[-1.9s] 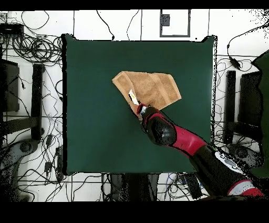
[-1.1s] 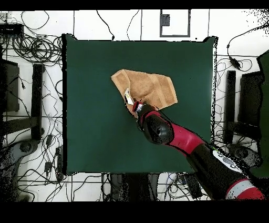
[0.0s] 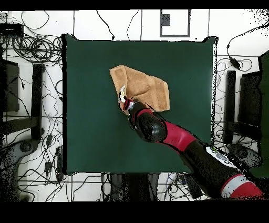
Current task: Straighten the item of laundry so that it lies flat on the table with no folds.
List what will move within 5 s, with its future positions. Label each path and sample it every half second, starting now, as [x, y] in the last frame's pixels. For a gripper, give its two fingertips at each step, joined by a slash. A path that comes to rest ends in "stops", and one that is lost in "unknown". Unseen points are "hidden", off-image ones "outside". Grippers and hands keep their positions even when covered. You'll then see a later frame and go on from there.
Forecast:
gripper: [127, 97]/[134, 99] [126, 97]/[133, 100] [124, 97]/[131, 100] [116, 100]/[124, 102] [110, 101]/[118, 103] [112, 100]/[120, 102] [111, 103]/[118, 105] [111, 104]/[118, 106] [114, 104]/[121, 106] [118, 105]/[126, 107] [128, 106]/[135, 108]

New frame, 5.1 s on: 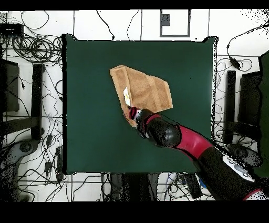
gripper: [131, 106]/[138, 109] [143, 108]/[150, 110] [135, 107]/[142, 108] [131, 106]/[138, 107] [130, 106]/[138, 107] [135, 106]/[142, 107] [142, 106]/[148, 107] [146, 106]/[146, 106] [153, 104]/[153, 104] [169, 104]/[169, 104] [183, 93]/[183, 93]

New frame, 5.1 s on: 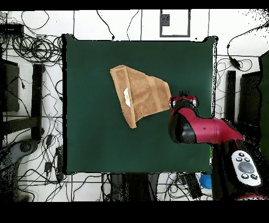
gripper: [185, 91]/[185, 91] [199, 95]/[199, 95] [191, 98]/[191, 98] [177, 99]/[177, 99] [173, 101]/[173, 101] [167, 99]/[173, 102] [165, 95]/[170, 98] [155, 94]/[160, 97] [151, 96]/[151, 96] [151, 97]/[151, 97] [155, 100]/[155, 100]

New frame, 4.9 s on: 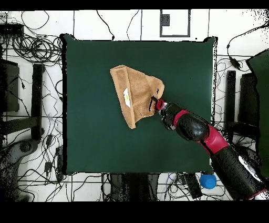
tan towel: [137, 94] [140, 100] [150, 106] [153, 109] [155, 109] stops
gripper: [156, 103]/[156, 103] [167, 114]/[167, 114] [173, 118]/[173, 118] [175, 119]/[176, 120] [173, 119]/[180, 121] [174, 118]/[180, 120] [171, 105]/[178, 107] [169, 95]/[177, 97] [173, 95]/[180, 98] [165, 98]/[171, 102] [153, 100]/[158, 104]

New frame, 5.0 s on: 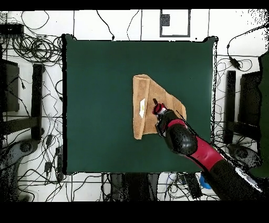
gripper: [155, 100]/[160, 103] [149, 102]/[155, 106] [144, 104]/[149, 108] [138, 107]/[143, 111] [136, 107]/[140, 111] [136, 106]/[140, 110] [136, 106]/[140, 110] [137, 106]/[142, 110] [144, 105]/[149, 109] [153, 101]/[157, 105] [152, 101]/[157, 105]

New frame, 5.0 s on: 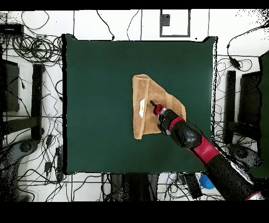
gripper: [152, 101]/[157, 105] [151, 100]/[156, 103] [148, 97]/[153, 101] [148, 97]/[153, 100] [148, 97]/[153, 100] [147, 97]/[152, 100] [145, 98]/[150, 101] [139, 101]/[144, 104] [136, 102]/[141, 105] stops

